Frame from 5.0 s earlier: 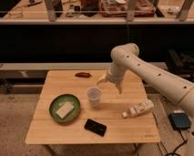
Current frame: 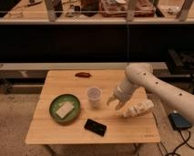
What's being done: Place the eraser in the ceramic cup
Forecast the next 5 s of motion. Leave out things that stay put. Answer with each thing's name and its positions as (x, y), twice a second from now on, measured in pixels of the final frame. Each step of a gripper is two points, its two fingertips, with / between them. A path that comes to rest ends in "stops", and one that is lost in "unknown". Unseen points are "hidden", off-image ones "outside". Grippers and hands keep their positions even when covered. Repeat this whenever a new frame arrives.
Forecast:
robot's right gripper: (116, 109)/(105, 103) (117, 112)/(105, 106) (115, 117)/(103, 110) (114, 119)/(102, 113) (111, 122)/(100, 116) (110, 123)/(99, 117) (110, 124)/(99, 118) (108, 126)/(97, 120) (107, 127)/(96, 120) (106, 127)/(95, 121) (105, 127)/(94, 121)

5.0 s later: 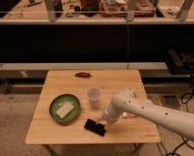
robot's right gripper: (105, 127)/(94, 121) (104, 128)/(91, 121) (107, 127)/(87, 125) (102, 126)/(90, 131) (106, 128)/(90, 137) (101, 124)/(88, 139) (101, 125)/(90, 137) (100, 123)/(87, 141) (99, 121)/(88, 140) (98, 123)/(90, 136) (98, 123)/(91, 134)

